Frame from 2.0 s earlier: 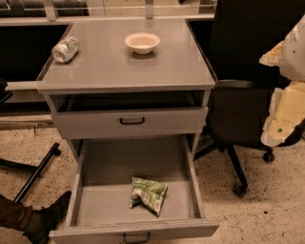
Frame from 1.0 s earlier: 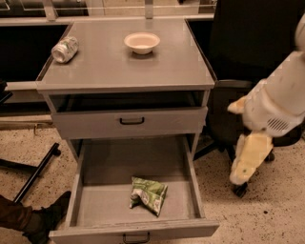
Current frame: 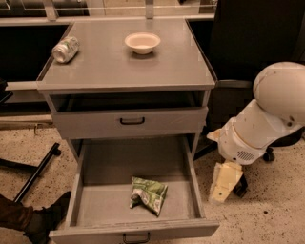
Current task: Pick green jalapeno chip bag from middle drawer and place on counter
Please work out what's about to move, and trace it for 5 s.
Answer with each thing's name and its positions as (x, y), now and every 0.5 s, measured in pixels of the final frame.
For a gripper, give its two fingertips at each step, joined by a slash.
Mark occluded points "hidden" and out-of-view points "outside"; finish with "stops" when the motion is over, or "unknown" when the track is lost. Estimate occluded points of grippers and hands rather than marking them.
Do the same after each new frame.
robot gripper: (207, 136)/(213, 202) (183, 144)/(189, 205) (169, 144)/(174, 202) (165, 147)/(170, 203) (159, 153)/(163, 207) (152, 160)/(154, 210) (150, 160)/(149, 205) (153, 162)/(149, 201) (154, 165)/(150, 203) (153, 168)/(148, 204) (150, 174)/(146, 204)

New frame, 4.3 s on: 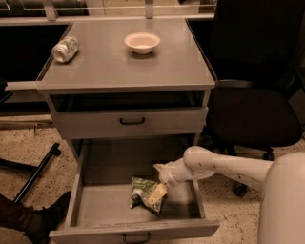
green jalapeno chip bag: (148, 195) (147, 197) (145, 199) (144, 199) (143, 197) (140, 187) (135, 174) (132, 165) (128, 159) (121, 140) (117, 125)
robot gripper: (153, 165)/(149, 203) (151, 172)/(147, 204) (148, 179)/(144, 204) (146, 185)/(143, 201) (145, 188)/(143, 196) (142, 178)/(140, 186) (137, 166)/(136, 173) (134, 157)/(132, 164) (131, 150)/(129, 158) (124, 129)/(122, 137) (119, 114)/(117, 122)

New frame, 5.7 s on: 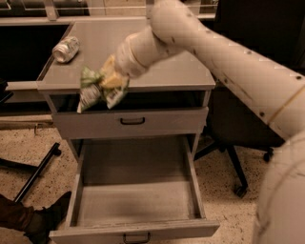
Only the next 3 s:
green jalapeno chip bag: (102, 90) (105, 65) (110, 58) (115, 61) stops
robot gripper: (101, 74)/(100, 85) (102, 50)/(100, 60) (107, 44)/(106, 54) (115, 48)/(114, 57) (118, 50)/(116, 59) (118, 50)/(116, 59) (119, 45)/(116, 66)

